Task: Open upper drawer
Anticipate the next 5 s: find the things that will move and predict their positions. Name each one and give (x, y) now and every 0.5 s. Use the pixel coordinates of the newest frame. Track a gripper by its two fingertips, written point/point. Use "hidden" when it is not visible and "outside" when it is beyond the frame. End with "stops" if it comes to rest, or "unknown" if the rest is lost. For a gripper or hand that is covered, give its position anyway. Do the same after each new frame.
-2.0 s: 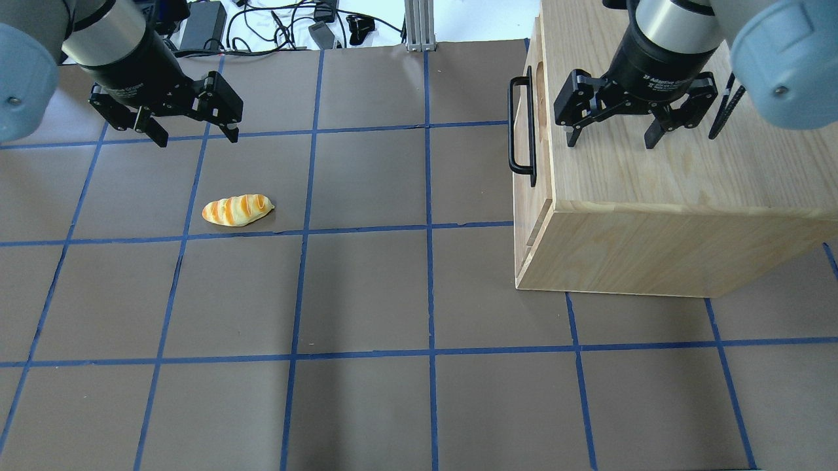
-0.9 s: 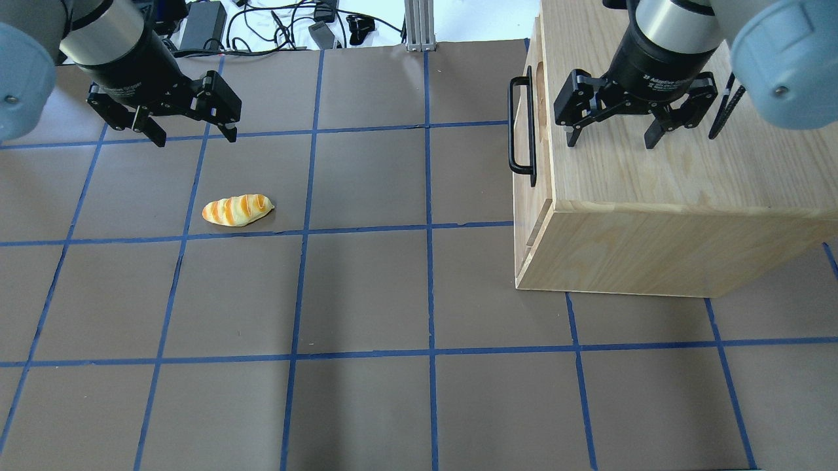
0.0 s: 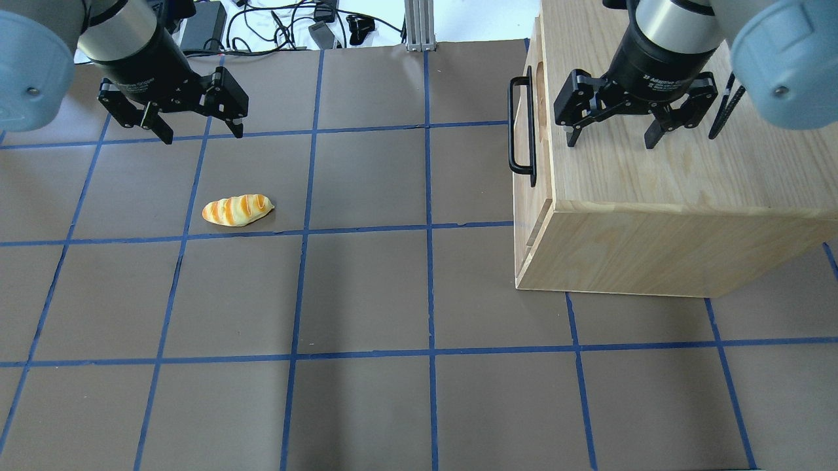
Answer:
robot's left gripper: (173, 138)/(238, 133) (183, 138)/(247, 129) (249, 128)/(312, 113) (335, 133)/(394, 114) (399, 135)/(455, 113) (434, 141)/(489, 117) (453, 146)/(508, 123) (459, 150)/(514, 127) (459, 154)/(514, 131) (458, 155)/(512, 132) (451, 153)/(505, 133)

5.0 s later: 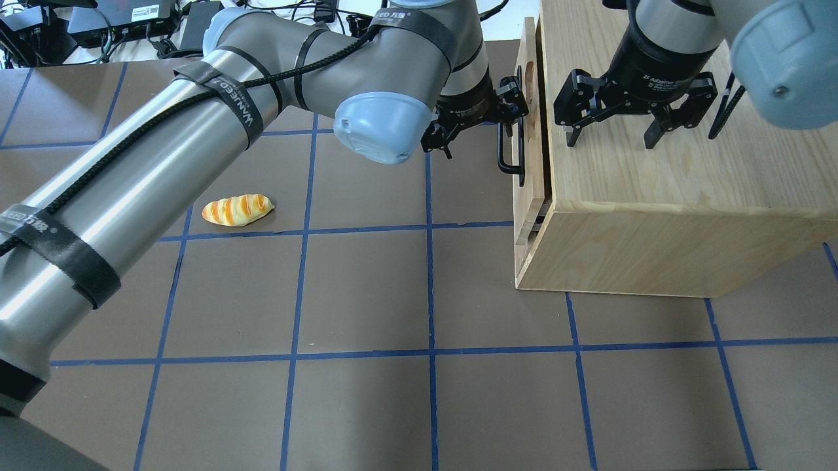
wooden drawer with black handle: (608, 131) (599, 131) (590, 131) (581, 131) (572, 131) (565, 131) (554, 131) (544, 131) (534, 131) (522, 131) (519, 131)
robot's left gripper: (451, 153)/(505, 133) (442, 148)/(496, 130) (434, 146)/(489, 128) (424, 145)/(478, 128) (415, 141)/(469, 125) (406, 142)/(461, 126) (394, 140)/(449, 127) (383, 137)/(437, 124) (375, 137)/(429, 126) (363, 136)/(417, 125) (361, 136)/(416, 125)

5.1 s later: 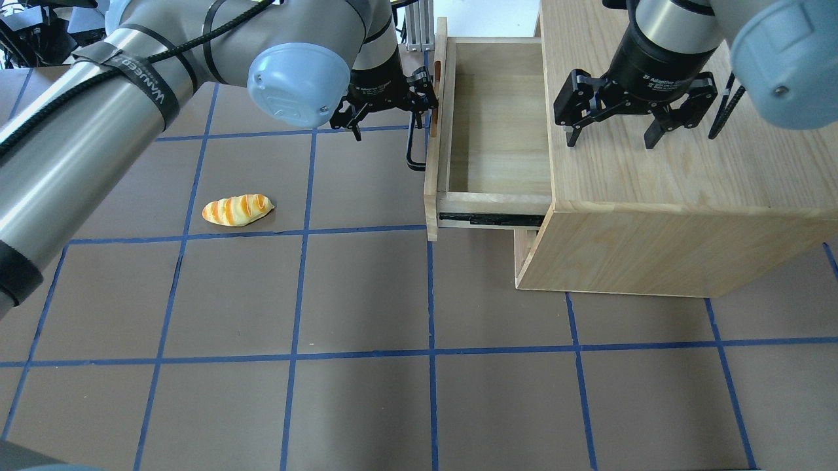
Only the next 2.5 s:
robot's left gripper: (361, 136)/(416, 125) (361, 135)/(416, 123) (354, 128)/(411, 115) (304, 107)/(365, 97) (217, 96)/(280, 90) (172, 111)/(237, 109)

